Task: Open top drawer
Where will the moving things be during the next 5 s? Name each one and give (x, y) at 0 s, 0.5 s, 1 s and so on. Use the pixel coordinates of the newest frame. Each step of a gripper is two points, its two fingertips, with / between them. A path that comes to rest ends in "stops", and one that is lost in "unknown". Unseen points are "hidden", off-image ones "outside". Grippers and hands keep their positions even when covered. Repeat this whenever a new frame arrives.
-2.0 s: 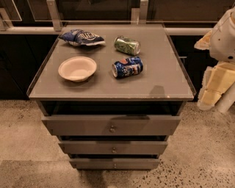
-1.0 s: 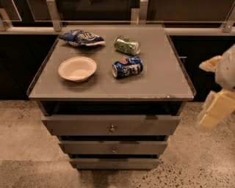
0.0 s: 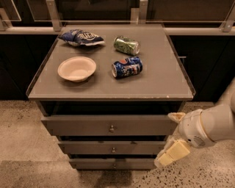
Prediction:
robot gripper: (168, 115)/(157, 165) (170, 115)/(158, 165) (166, 111)/(151, 157) (162, 106)/(144, 149) (161, 106)/(142, 147) (159, 106)/(139, 145) (154, 109)/(135, 145) (153, 108)/(134, 144) (151, 107)/(132, 142) (150, 108)/(132, 143) (153, 112)/(136, 149)

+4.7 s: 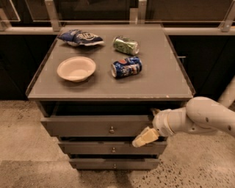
gray drawer with metal knob: (111, 119) (110, 122) (110, 124) (111, 126) (111, 126) (111, 126) (111, 126) (110, 126) (110, 128) (110, 129) (110, 130)
robot gripper: (151, 109)/(133, 145) (154, 114)/(137, 150) (161, 121)/(144, 159) (166, 125)/(150, 163) (162, 117)/(145, 154) (158, 118)/(143, 154) (154, 118)/(140, 153) (153, 119)/(138, 153) (155, 122)/(140, 157) (157, 125)/(142, 160) (158, 126)/(142, 162)

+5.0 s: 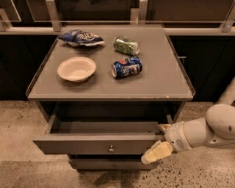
robot gripper: (158, 126)/(142, 162) (171, 141)/(156, 181) (178, 147)/(166, 187) (177, 145)/(168, 187) (167, 136)/(158, 183) (157, 127)/(148, 179) (148, 124)/(142, 178) (140, 126)/(138, 179) (137, 131)/(137, 183) (135, 134)/(136, 184) (135, 135)/(136, 185)

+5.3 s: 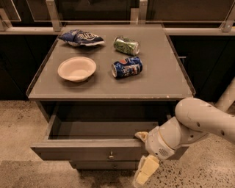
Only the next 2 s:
gray drawer with metal knob: (110, 133) (110, 134) (110, 136) (110, 138) (109, 140)
robot gripper: (135, 135)/(136, 186) (135, 139)/(143, 187) (135, 143)/(147, 187) (134, 148)/(148, 187) (133, 153)/(150, 187)

